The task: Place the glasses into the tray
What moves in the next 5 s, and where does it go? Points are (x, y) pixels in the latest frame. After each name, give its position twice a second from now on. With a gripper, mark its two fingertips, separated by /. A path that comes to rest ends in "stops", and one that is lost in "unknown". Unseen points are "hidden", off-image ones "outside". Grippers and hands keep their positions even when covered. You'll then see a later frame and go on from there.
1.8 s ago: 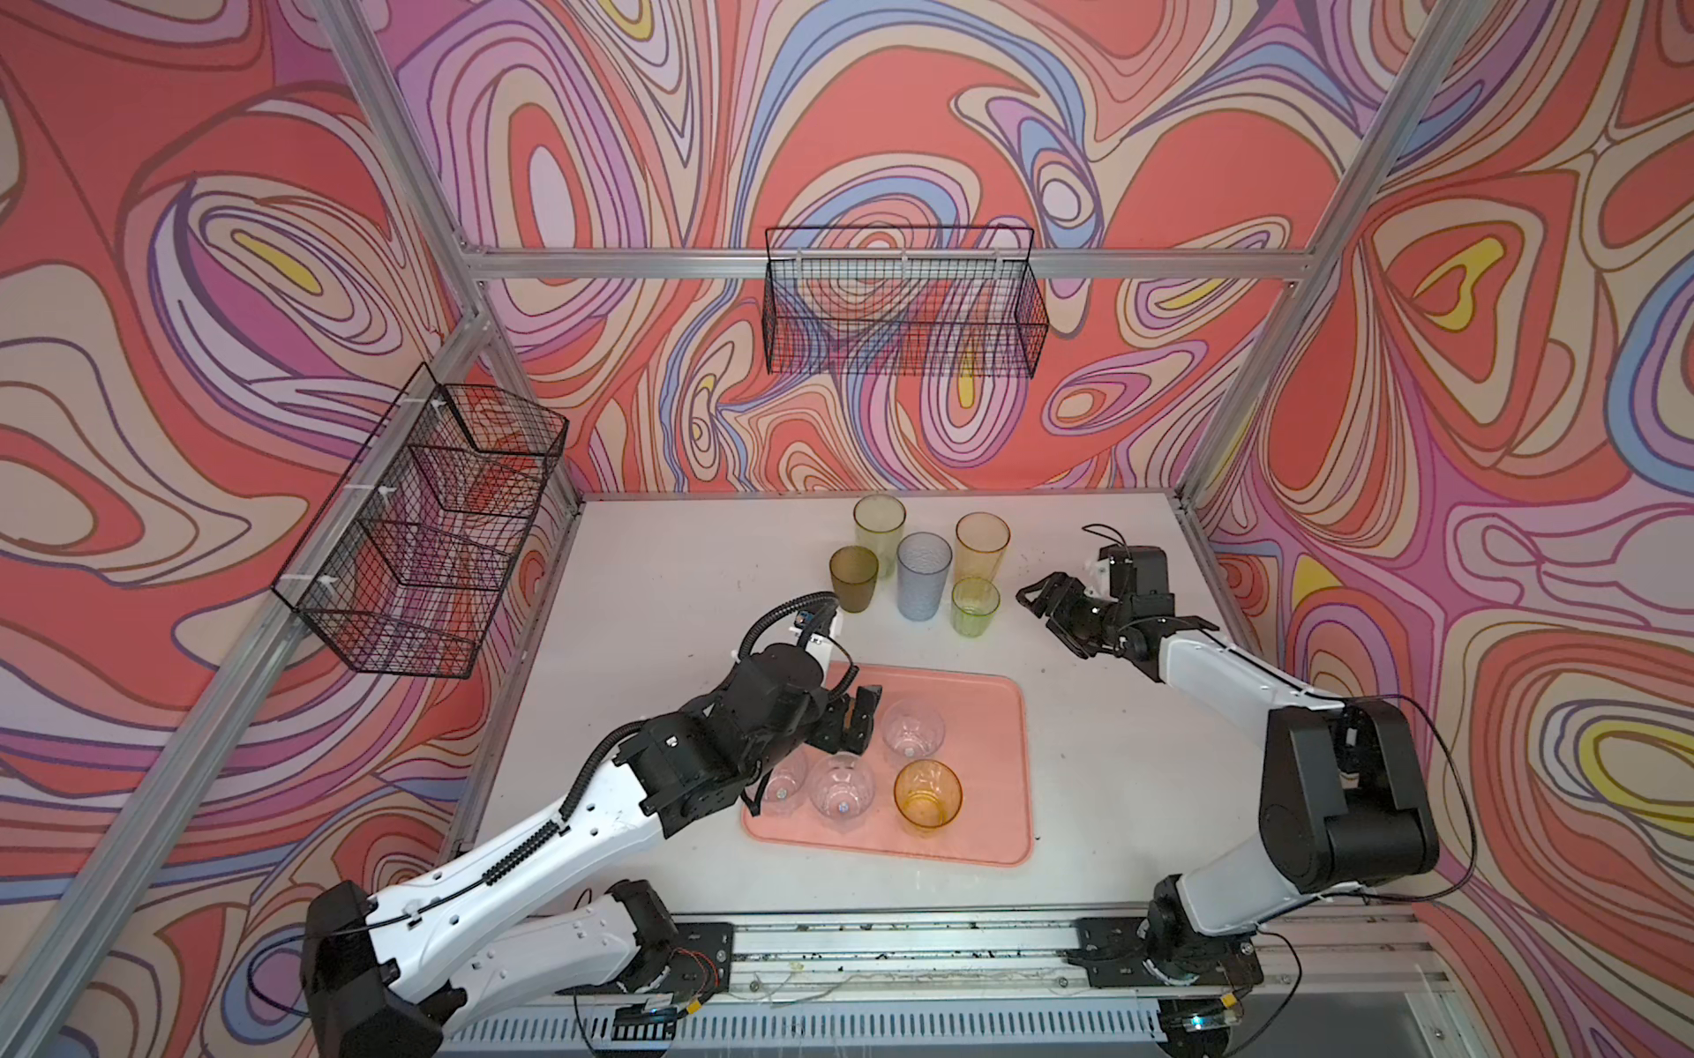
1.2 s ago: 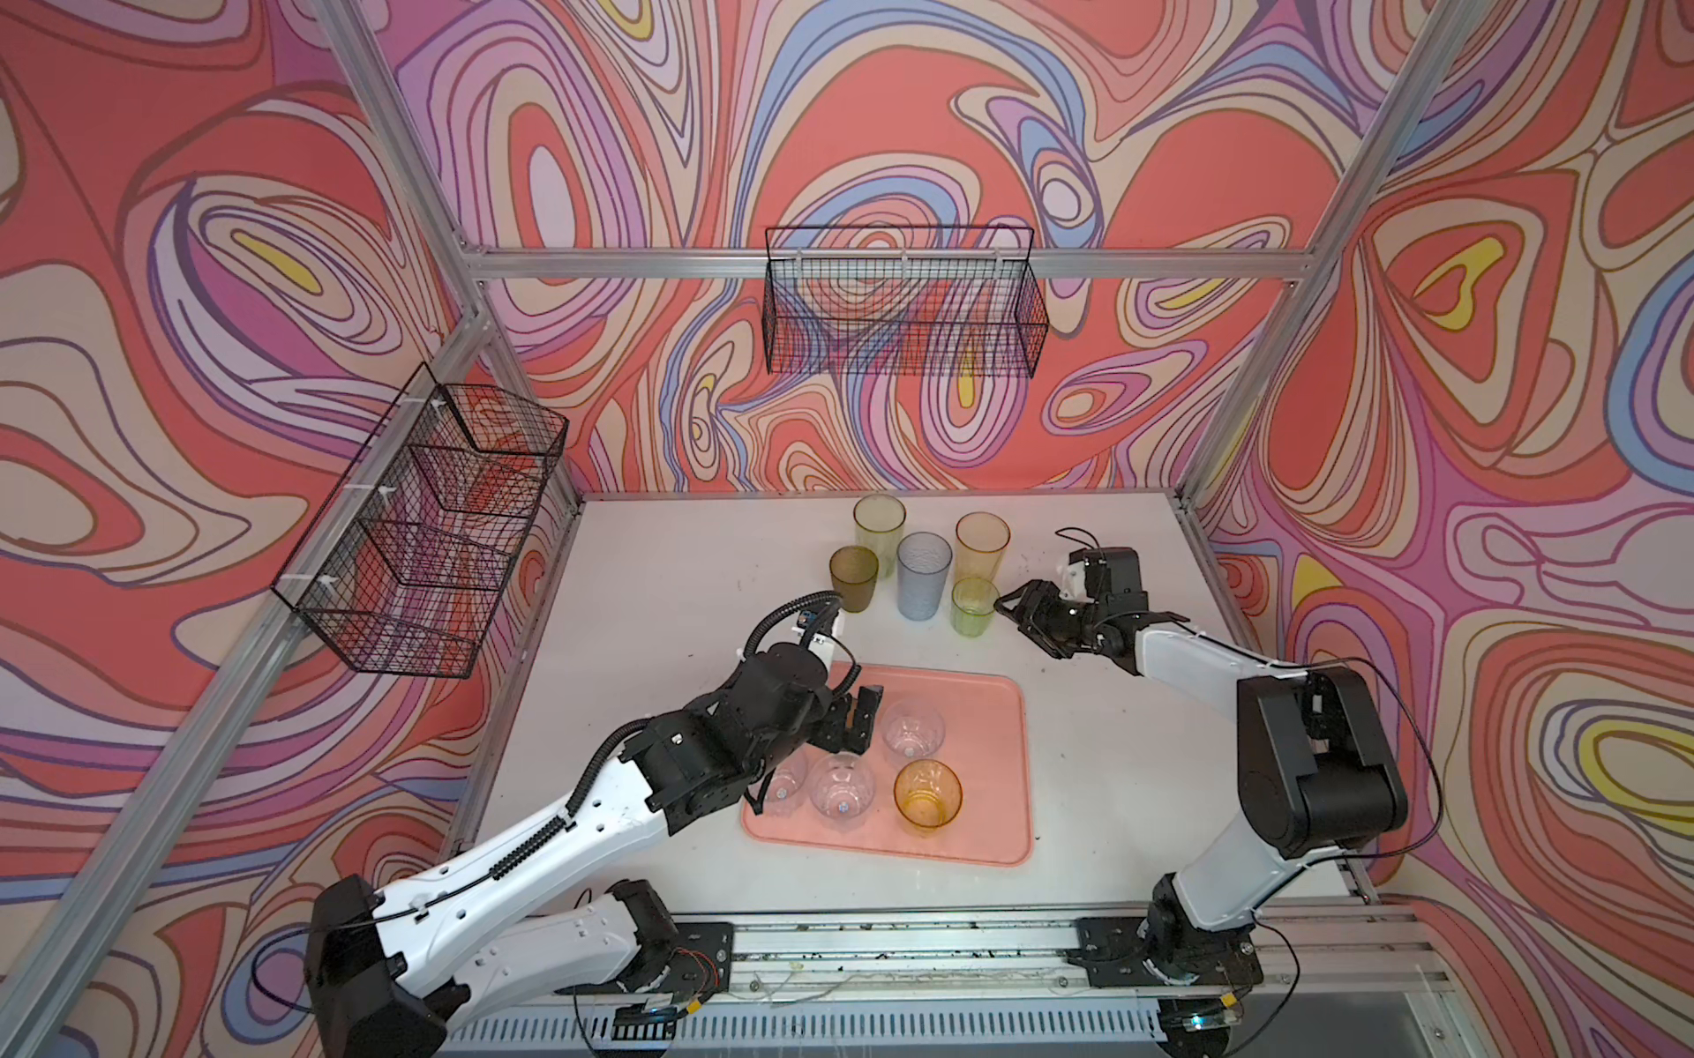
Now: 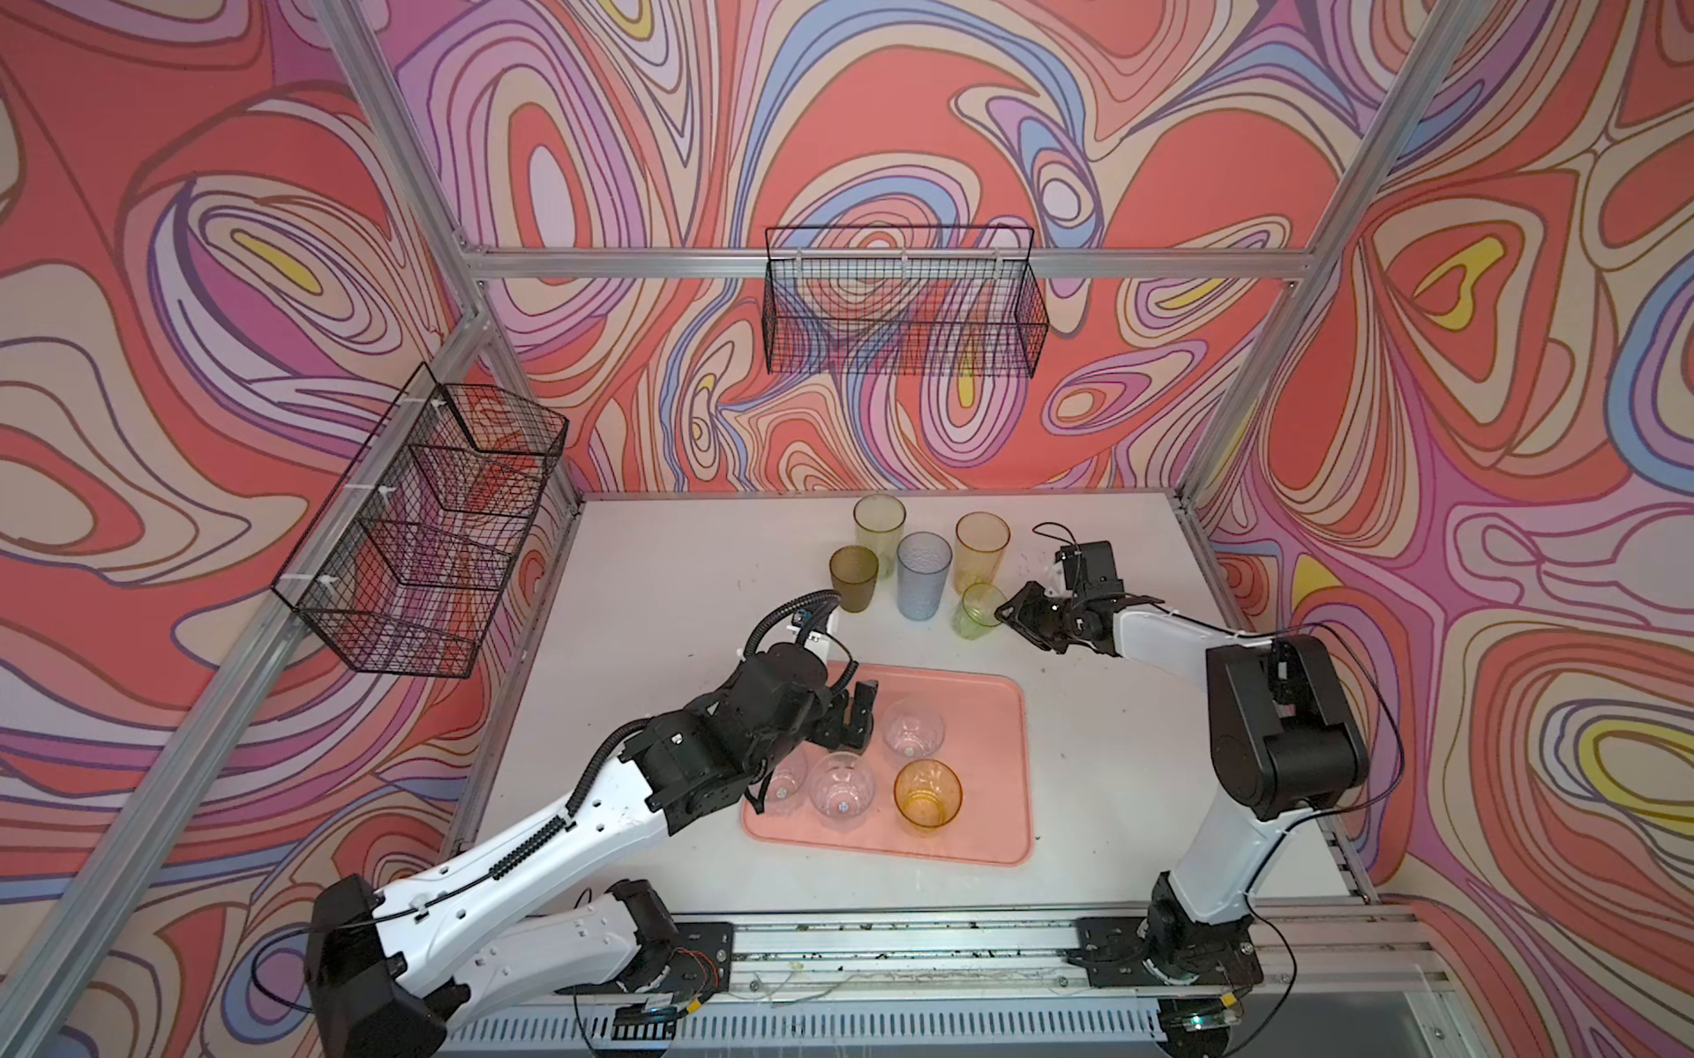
short light green glass: (979, 608) (993, 611) (1021, 613) (1046, 633) (1059, 667) (1053, 685) (1035, 698) (1008, 727) (994, 746) (990, 760) (990, 779)
robot's left gripper: (805, 664)/(876, 686) (804, 664)/(875, 685) (800, 664)/(871, 686) (786, 674)/(858, 694) (773, 690)/(845, 708) stops
robot's right gripper: (996, 613)/(1008, 622) (1011, 622)/(1011, 622) (1045, 619)/(1045, 619) (1073, 642)/(1073, 642) (1085, 678)/(1085, 678) (1079, 694)/(1079, 694) (1060, 706)/(1060, 706) (1032, 729)/(1032, 729) (1016, 754)/(1016, 754) (1014, 769)/(1014, 769) (1016, 786)/(1016, 786)

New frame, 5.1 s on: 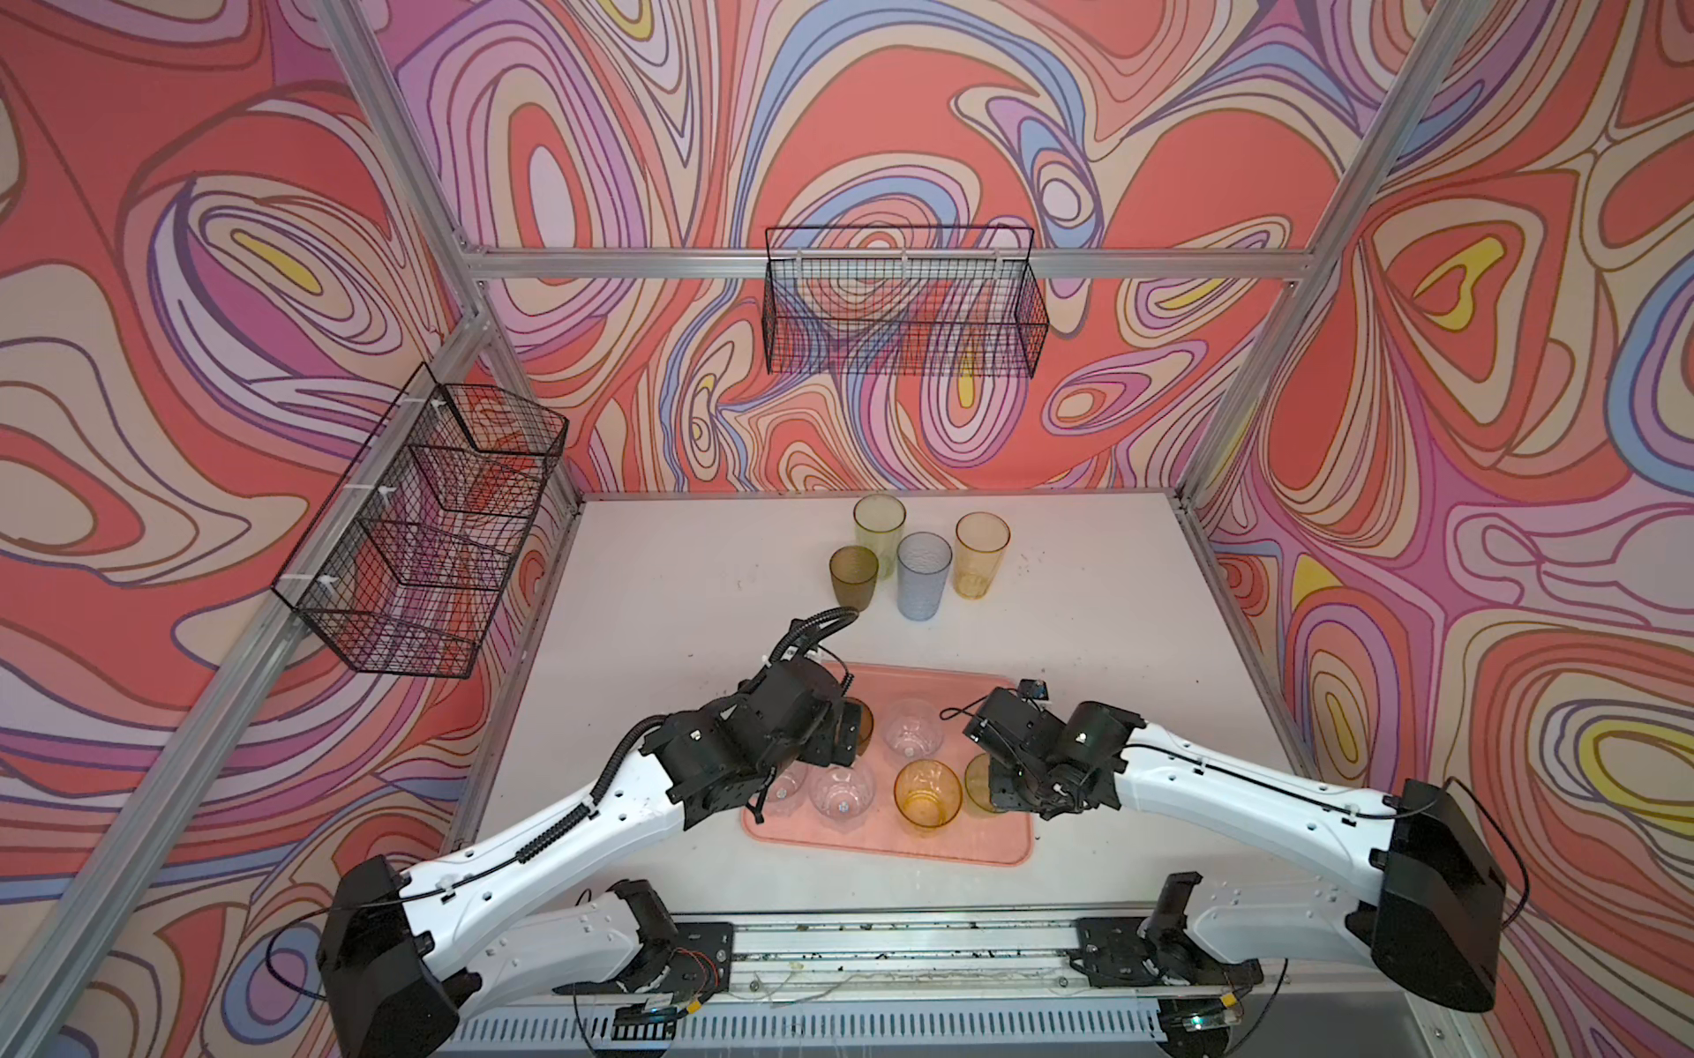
robot's left gripper: (783, 696)/(855, 713) (786, 695)/(857, 713) (780, 675)/(851, 685) (777, 621)/(847, 619) (786, 608)/(851, 600) (799, 587)/(842, 578) (811, 584)/(846, 577) (819, 585)/(840, 581) (822, 598)/(829, 597) (813, 598)/(817, 597) (836, 607)/(840, 607)
robot's right gripper: (1016, 787)/(1016, 787) (978, 764)/(1035, 774) (971, 730)/(1033, 741) (944, 700)/(1003, 701) (947, 706)/(1004, 705) (962, 712)/(1016, 712) (969, 717)/(1023, 719) (972, 719)/(1027, 723) (970, 719)/(1024, 726) (970, 713)/(1021, 725) (968, 705)/(1020, 716)

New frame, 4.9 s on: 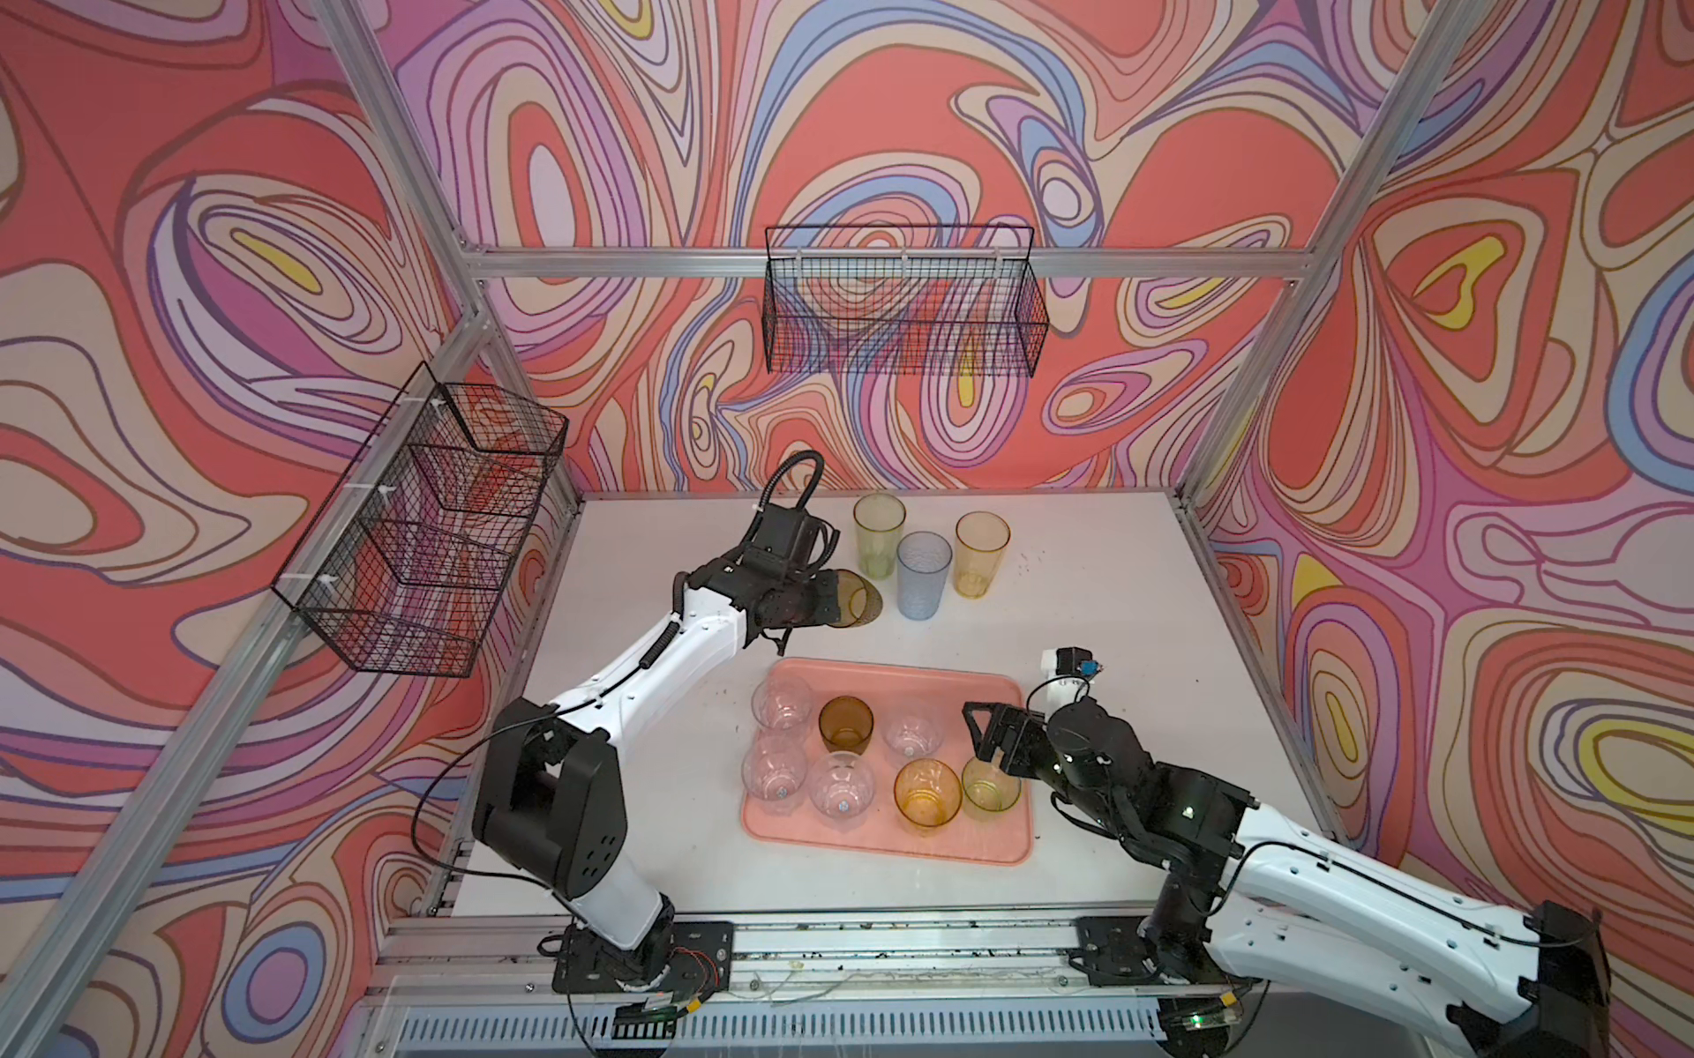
short olive-brown glass: (850, 598) (895, 635) (926, 648) (954, 668) (969, 690) (979, 704) stops
robot's left gripper: (826, 603)/(830, 603) (867, 633)/(872, 634) (899, 641)/(903, 643) (933, 657)/(938, 658) (946, 681)/(950, 683) (957, 693)/(961, 695) (955, 704)/(959, 706) (953, 702)/(966, 709) (947, 695)/(980, 713) (920, 631)/(976, 659) (853, 545)/(918, 567)
robot's right gripper: (966, 708)/(1018, 718) (995, 703)/(1048, 711) (1020, 693)/(1072, 705) (1039, 695)/(1091, 710) (1050, 694)/(1104, 711) (1055, 700)/(1109, 718) (1058, 707)/(1112, 726) (1057, 709)/(1111, 728) (1050, 710)/(1104, 730) (1022, 700)/(1073, 721) (982, 638)/(1035, 656)

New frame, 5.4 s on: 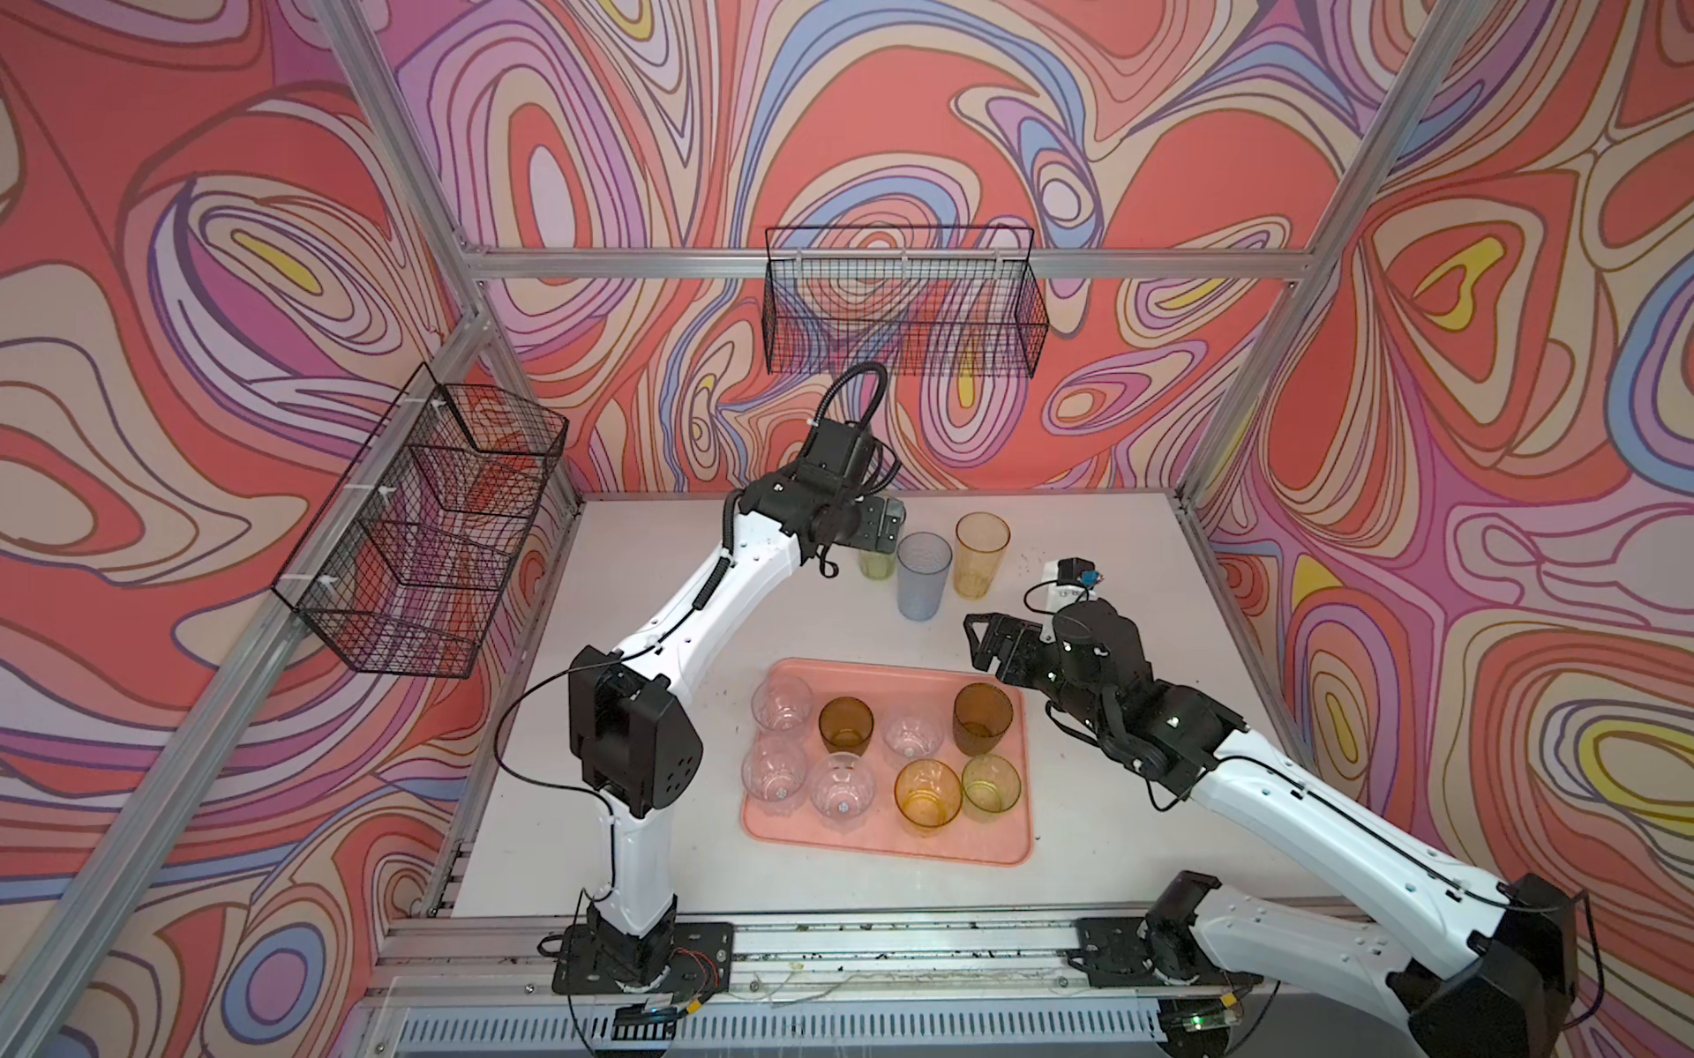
tall pale green glass: (879, 537) (879, 537) (879, 537) (879, 537) (873, 542) (871, 545) (865, 540) (843, 558) (821, 577) (809, 607) (803, 639)
robot's left gripper: (825, 511)/(890, 525) (827, 520)/(880, 527) (829, 514)/(869, 517) (830, 518)/(862, 522) (832, 524)/(852, 527) (840, 532)/(845, 532) (841, 532)/(844, 533) (816, 532)/(820, 532) (788, 542)/(791, 542) (782, 592)/(786, 593) (770, 634)/(774, 635)
robot's right gripper: (967, 619)/(1023, 632) (972, 608)/(1029, 623) (974, 607)/(1030, 625) (974, 612)/(1031, 632) (975, 611)/(1030, 634) (968, 614)/(1022, 637) (966, 615)/(1019, 639) (959, 610)/(1015, 630) (946, 593)/(1004, 607) (936, 602)/(993, 615) (930, 608)/(986, 622)

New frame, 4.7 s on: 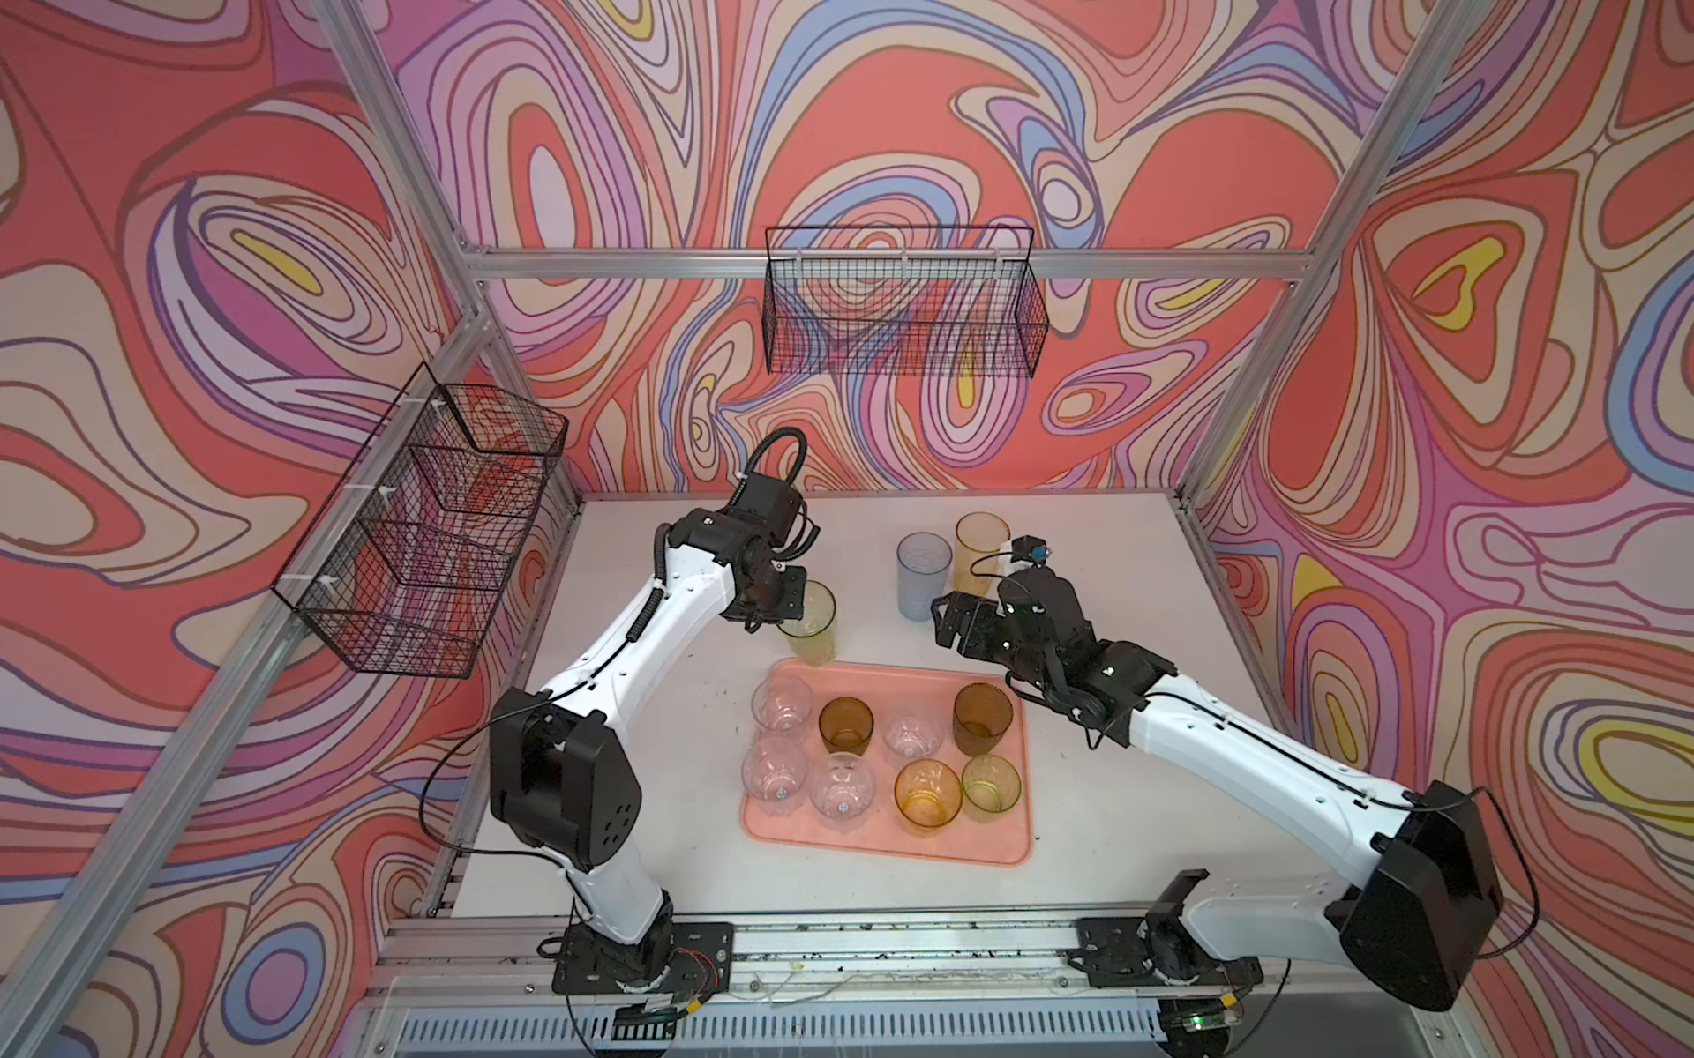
tall pale green glass: (807, 622) (799, 651) stops
robot's left gripper: (777, 610)/(780, 611) (768, 642)/(772, 643) (762, 647)/(776, 648) (731, 629)/(800, 632) (680, 610)/(756, 619) (677, 612)/(754, 620) (687, 615)/(763, 623) stops
robot's right gripper: (934, 604)/(991, 617) (928, 610)/(983, 624) (925, 612)/(979, 628) (929, 620)/(984, 636) (938, 583)/(996, 602) (916, 540)/(971, 556) (890, 540)/(925, 543) (892, 551)/(917, 551) (891, 553)/(908, 552) stops

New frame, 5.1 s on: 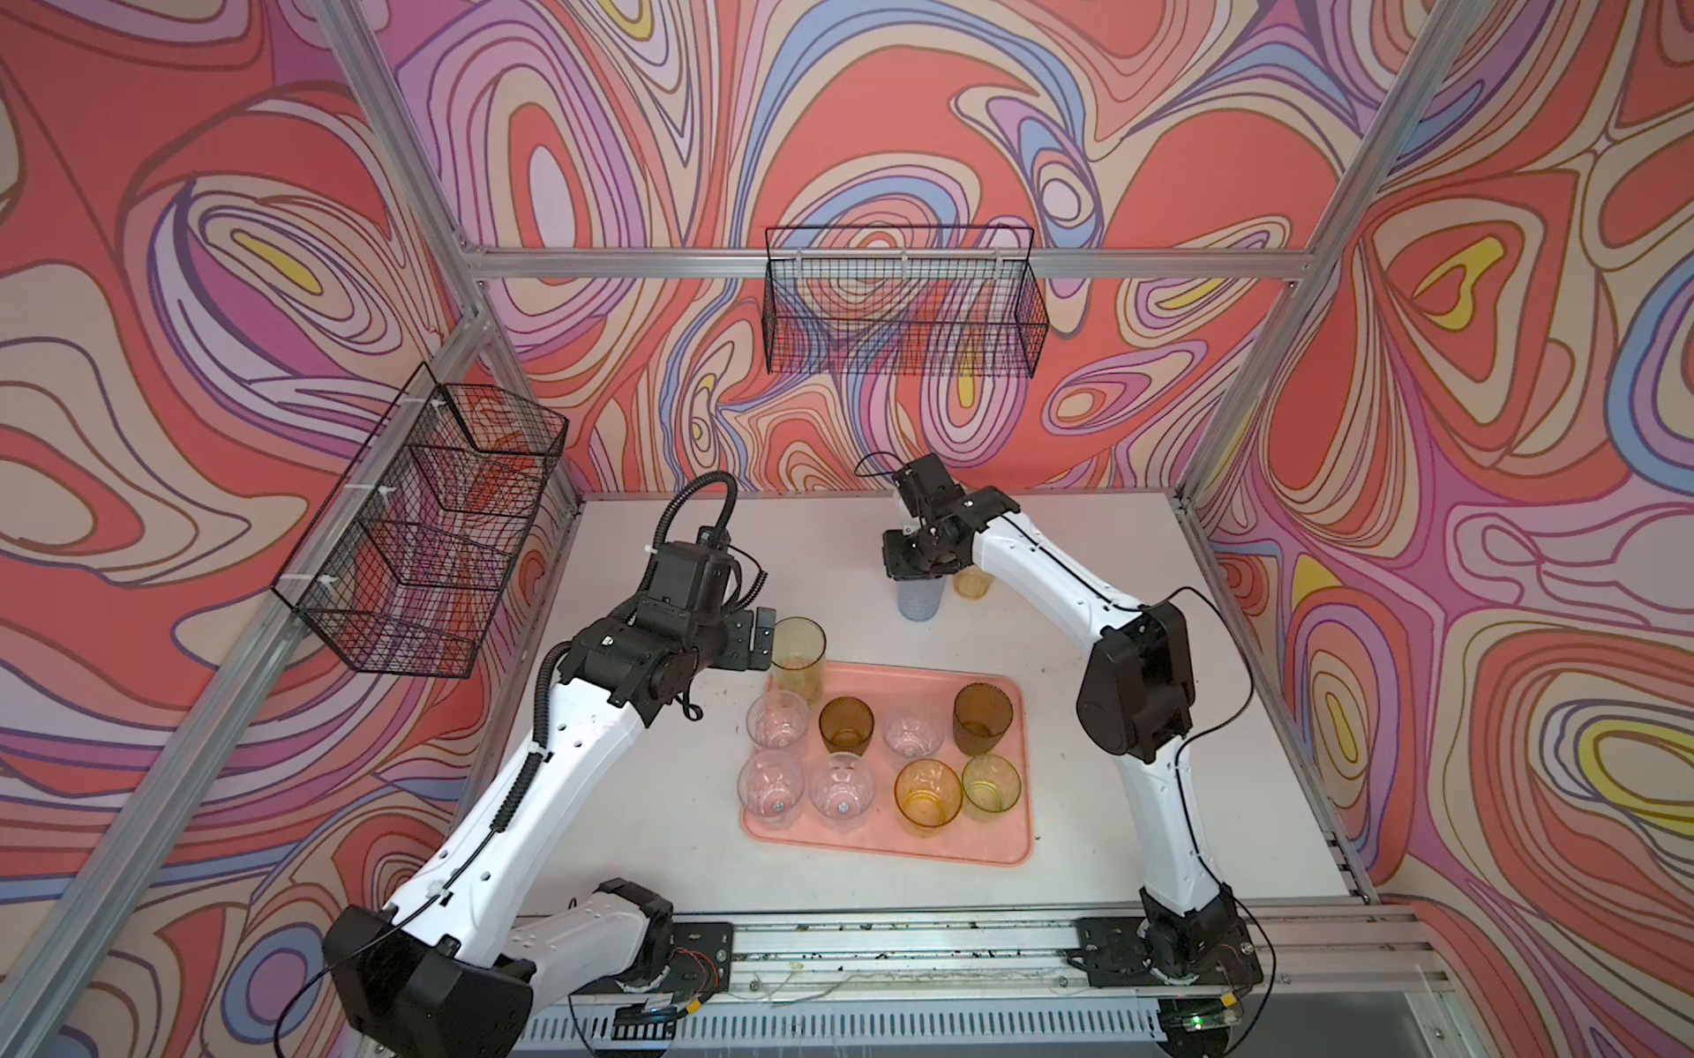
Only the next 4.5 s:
tall blue glass: (921, 574) (921, 581) (910, 588) (896, 609) (888, 638) (884, 663) stops
robot's left gripper: (689, 619)/(765, 627) (691, 620)/(766, 629) (692, 620)/(767, 629) (693, 621)/(767, 629) (695, 622)/(770, 629) (697, 622)/(771, 630) (700, 623)/(774, 631) (703, 624)/(776, 632) (707, 609)/(781, 615) (718, 591)/(792, 592)
robot's right gripper: (893, 567)/(902, 567) (897, 567)/(898, 567) (894, 568)/(894, 568) (873, 593)/(873, 593) (867, 625)/(867, 625) (863, 648)/(863, 648) (846, 660)/(875, 654) (835, 635)/(897, 622) (890, 562)/(953, 563) (1001, 512)/(1052, 527)

